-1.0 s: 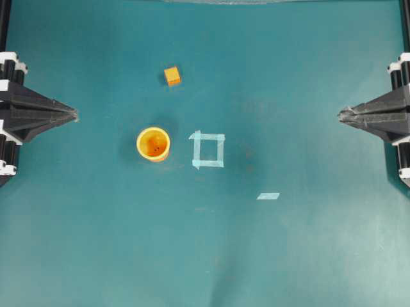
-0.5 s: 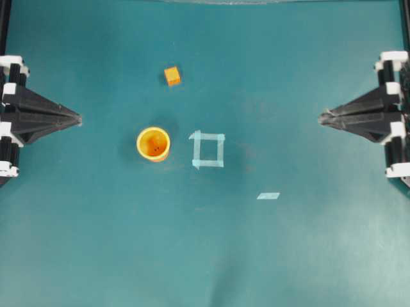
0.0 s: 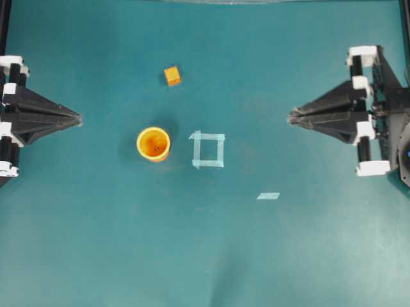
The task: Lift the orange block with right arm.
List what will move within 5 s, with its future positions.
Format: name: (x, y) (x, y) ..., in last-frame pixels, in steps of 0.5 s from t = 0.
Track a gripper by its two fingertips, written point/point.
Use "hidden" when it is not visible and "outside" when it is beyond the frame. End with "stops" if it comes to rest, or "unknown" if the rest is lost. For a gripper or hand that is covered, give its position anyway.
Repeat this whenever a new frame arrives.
robot's right gripper: (295, 133)/(293, 106) (250, 136)/(250, 84) (203, 97)/(211, 50) (163, 73)/(184, 39) (160, 77)/(192, 59) (161, 76)/(192, 59) (154, 81)/(185, 64) (159, 89)/(188, 72) (157, 80)/(187, 64) (158, 81)/(188, 65) (162, 81)/(185, 68)

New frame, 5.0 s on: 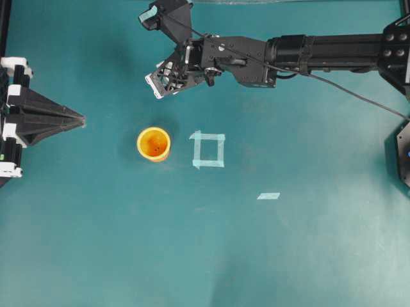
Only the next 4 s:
robot's right gripper: (162, 81)/(185, 68) (162, 81)/(185, 69) (164, 79)/(186, 66) (161, 71)/(185, 58) (157, 63)/(181, 49) (154, 59)/(179, 45) (158, 44)/(184, 29) (158, 41)/(184, 25) (158, 41)/(184, 26)

